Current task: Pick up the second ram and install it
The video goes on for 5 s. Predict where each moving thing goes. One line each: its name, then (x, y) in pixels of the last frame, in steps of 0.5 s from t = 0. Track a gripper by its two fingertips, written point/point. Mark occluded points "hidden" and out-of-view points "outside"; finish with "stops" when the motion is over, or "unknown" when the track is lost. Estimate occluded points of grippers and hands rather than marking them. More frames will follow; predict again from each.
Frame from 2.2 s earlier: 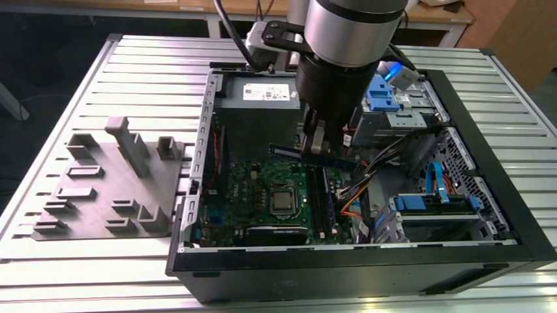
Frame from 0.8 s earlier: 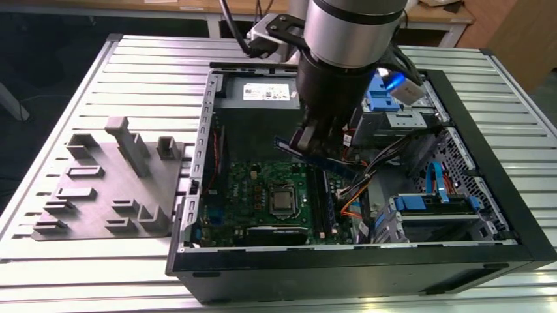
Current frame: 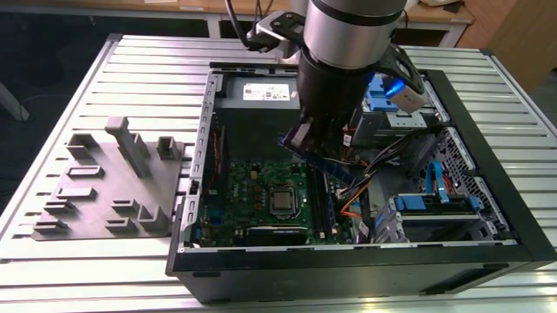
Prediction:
dark blue RAM stick: (317, 161) (317, 162) (318, 163) (318, 165) (319, 166) (319, 168) (320, 170) (320, 172) (321, 175) (321, 177) (322, 179)

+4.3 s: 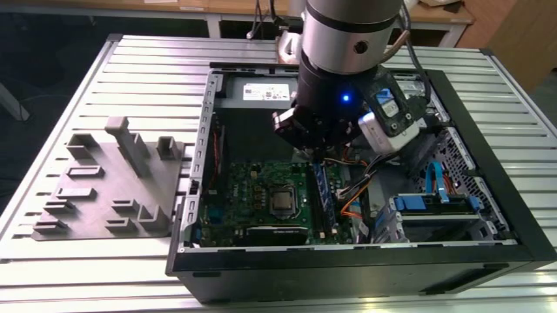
dark blue RAM stick: (321, 177) (322, 179) (322, 181) (323, 183) (323, 185) (323, 187) (325, 190) (326, 192) (328, 194) stops
gripper: (317, 160)/(317, 160) (317, 161)/(317, 161) (317, 161)/(317, 161) (318, 163)/(318, 163) (320, 165)/(320, 165) (320, 165)/(320, 165) (321, 167)/(321, 167) (323, 170)/(323, 170) (325, 172)/(325, 172) (327, 175)/(327, 175) (328, 177)/(328, 177)

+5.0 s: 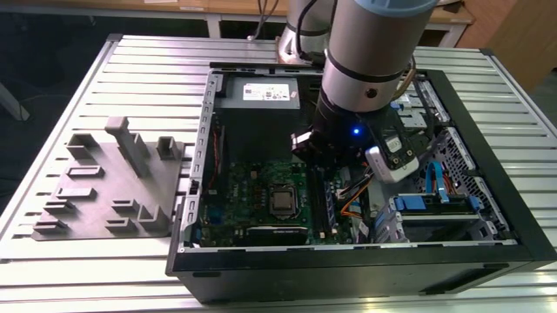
gripper: (328, 177)/(328, 177) (328, 178)/(328, 178) (327, 181)/(327, 181) (326, 181)/(326, 181) (325, 183)/(325, 183) (324, 184)/(324, 184) stops

